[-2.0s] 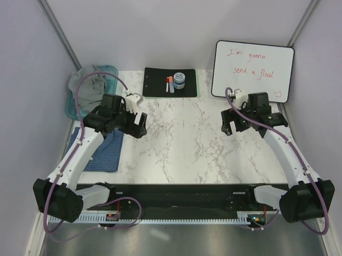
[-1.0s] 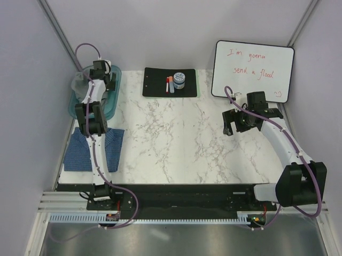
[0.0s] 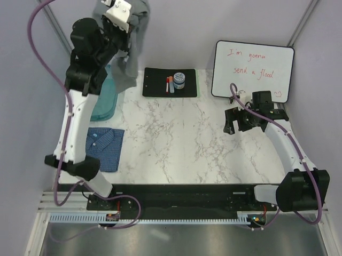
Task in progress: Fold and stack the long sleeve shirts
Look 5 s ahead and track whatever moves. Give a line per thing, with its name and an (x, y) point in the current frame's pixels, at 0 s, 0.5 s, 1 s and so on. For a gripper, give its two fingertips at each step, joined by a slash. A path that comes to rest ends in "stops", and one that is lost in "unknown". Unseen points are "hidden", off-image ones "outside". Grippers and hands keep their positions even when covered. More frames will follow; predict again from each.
grey long sleeve shirt: (124, 42) (183, 136) (189, 141) (189, 141) (190, 140) (195, 137) (195, 137) (197, 136) (193, 129) (190, 115) (209, 103)
robot's left gripper: (130, 25)/(130, 25) (138, 101)/(151, 109) (149, 141)/(156, 151) (150, 150)/(158, 161) (150, 145)/(153, 147) (151, 130)/(157, 137) (178, 164)/(181, 177) (189, 171)/(189, 172) (155, 107)/(155, 107) (139, 75)/(139, 75) (132, 44)/(132, 44)
robot's right gripper: (224, 130)/(239, 125) (232, 126)/(247, 121) (229, 132)/(242, 126) (212, 135)/(222, 128) (221, 131)/(221, 131) (245, 120)/(245, 120) (248, 110)/(248, 110) (252, 106)/(252, 106) (268, 88)/(268, 88) (313, 44)/(313, 44) (333, 19)/(333, 19)

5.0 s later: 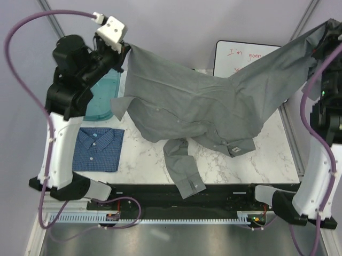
grey long sleeve shirt: (209, 102) (194, 75) (208, 52) (214, 113) (214, 75) (206, 107) (191, 139) (187, 140) (190, 142) (189, 143) (187, 145)
robot's left gripper: (132, 44)/(132, 44) outside outside (146, 89)/(146, 89) (128, 21)/(128, 21) (141, 112)/(141, 112) (142, 157)/(142, 157) (142, 158)/(142, 158) (143, 153)/(144, 156) (143, 130)/(146, 135) (146, 131)/(147, 132)
robot's right gripper: (333, 18)/(333, 18) outside outside (296, 49)/(296, 49) outside (316, 80)/(316, 80) (239, 135)/(239, 135) (203, 139)/(203, 139) (203, 160)/(205, 144) (209, 134)/(213, 130) (223, 136)/(223, 136)

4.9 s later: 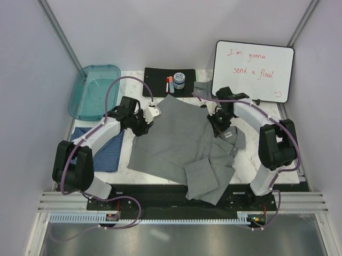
grey long sleeve shirt: (186, 145) (187, 145) (185, 149) (185, 149) (183, 148) (183, 137) (185, 137) (185, 137) (186, 137) (188, 141) (188, 141)
robot's left gripper: (145, 129)/(147, 132) (143, 143)/(143, 143) (137, 146)/(139, 148) (144, 139)/(147, 143) (137, 141)/(137, 141) (147, 120)/(153, 129) (193, 163)/(191, 180) (194, 174)/(194, 174) (192, 178)/(192, 178) (184, 196)/(184, 196) (207, 169)/(207, 169)
robot's right gripper: (216, 136)/(216, 136) (254, 166)/(257, 164) (256, 118)/(262, 112) (230, 152)/(233, 143) (249, 157)/(250, 155) (253, 150)/(259, 140) (237, 138)/(243, 133) (227, 146)/(231, 144) (230, 147)/(234, 145) (237, 150)/(242, 147) (233, 141)/(238, 138)

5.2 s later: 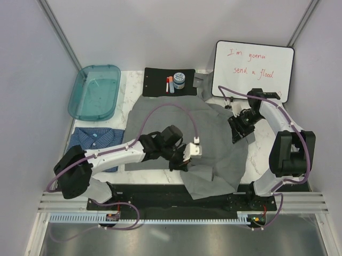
grey long sleeve shirt: (188, 140) (187, 140) (188, 140) (188, 140) (188, 140) (188, 140) (188, 142) (188, 143) (189, 143) (189, 147) (187, 150)
robot's left gripper: (188, 171)/(188, 171) (171, 173)/(171, 180) (155, 139)/(159, 144) (190, 150)/(190, 162) (239, 160)/(238, 172) (237, 164)/(236, 175) (239, 181)/(239, 181) (222, 171)/(221, 180) (164, 133)/(168, 139) (150, 154)/(151, 157) (146, 152)/(149, 158)
robot's right gripper: (233, 142)/(238, 139) (242, 157)/(245, 155) (238, 139)/(241, 137) (236, 135)/(240, 133) (234, 129)/(238, 128) (233, 132)/(237, 131) (233, 139)/(237, 138) (233, 134)/(237, 133) (238, 134)/(242, 132) (239, 145)/(242, 143) (233, 126)/(236, 123)

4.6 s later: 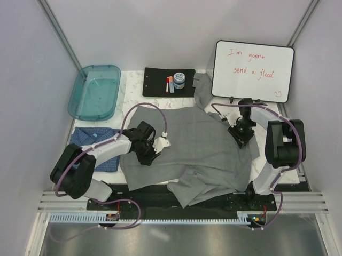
grey long sleeve shirt: (189, 149) (187, 151) (186, 151) (186, 151) (186, 150) (186, 148) (186, 146) (186, 145) (186, 150) (187, 155) (187, 156)
robot's left gripper: (149, 161)/(150, 164) (145, 140)/(150, 147) (135, 119)/(141, 124) (137, 106)/(145, 112) (138, 108)/(144, 112) (138, 111)/(138, 111) (135, 106)/(135, 106) (134, 106)/(134, 106) (135, 111)/(135, 111) (133, 132)/(133, 133) (136, 118)/(138, 125)
robot's right gripper: (240, 148)/(243, 145) (225, 108)/(229, 106) (194, 104)/(200, 101) (196, 102)/(198, 101) (198, 97)/(198, 97) (206, 80)/(206, 80) (211, 85)/(211, 85) (220, 80)/(220, 80) (226, 98)/(226, 98) (227, 134)/(229, 129) (229, 123)/(233, 119)

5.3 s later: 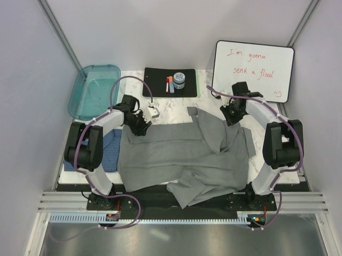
robot's left gripper: (143, 131)/(145, 134) (150, 127)/(152, 130) (145, 107)/(155, 119) (135, 101)/(148, 114) (138, 105)/(150, 117) (173, 124)/(177, 144) (190, 124)/(195, 144) (203, 123)/(205, 129) (201, 138)/(201, 138) (175, 181)/(175, 181) (200, 183)/(200, 183)
robot's right gripper: (229, 125)/(230, 124) (236, 127)/(239, 125) (195, 98)/(204, 88) (199, 108)/(201, 106) (215, 98)/(215, 98) (213, 118)/(213, 118) (213, 125)/(213, 125) (212, 131)/(212, 131) (216, 130)/(220, 121) (218, 126)/(221, 123) (216, 132)/(218, 130)

